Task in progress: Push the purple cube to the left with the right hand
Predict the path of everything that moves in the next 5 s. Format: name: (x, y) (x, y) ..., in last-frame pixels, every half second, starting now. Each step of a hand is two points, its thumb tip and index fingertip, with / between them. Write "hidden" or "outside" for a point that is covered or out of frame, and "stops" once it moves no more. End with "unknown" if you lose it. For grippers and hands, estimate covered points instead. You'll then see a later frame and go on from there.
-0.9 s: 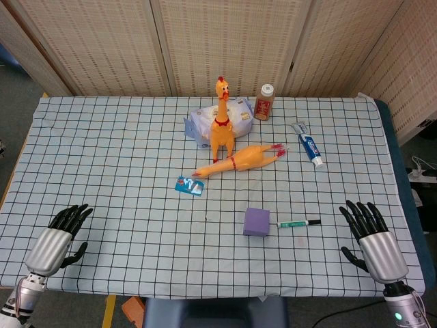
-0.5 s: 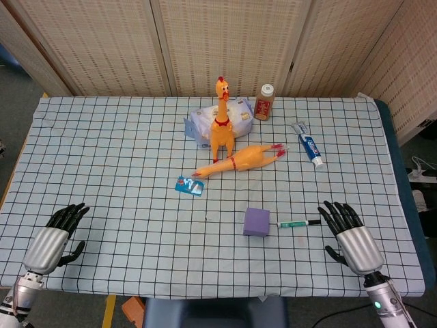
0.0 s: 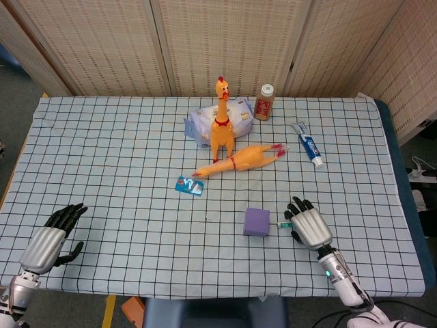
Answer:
purple cube: (257, 222) (257, 222) (257, 222) (257, 222) (257, 222) (257, 222) (250, 223) (238, 225) (232, 225) (212, 226) (193, 228)
green marker with black cap: (299, 223) (299, 224) (300, 226) (305, 228) (302, 226) (294, 221) (284, 221) (272, 224) (267, 225) (247, 225) (228, 223)
right robot hand: (293, 232)/(286, 214) (291, 230)/(285, 214) (291, 229)/(286, 215) (296, 229)/(292, 216) (293, 228)/(290, 214) (286, 224)/(282, 209) (274, 224)/(268, 209) (262, 228)/(256, 213) (257, 228)/(250, 214) (236, 229)/(229, 215) (217, 228)/(210, 214)

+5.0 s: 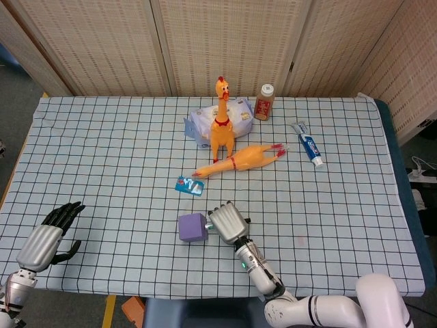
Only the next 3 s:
purple cube: (193, 228) (176, 231) (164, 233) (152, 235) stops
green marker with black cap: (228, 223) (211, 228) (198, 228) (186, 231) (217, 223) (268, 219) (271, 213)
right robot hand: (217, 228)/(210, 214) (200, 232)/(193, 218) (186, 233)/(179, 219) (175, 236)/(167, 221) (206, 228)/(199, 212) (263, 228)/(255, 208) (283, 238)/(268, 204)

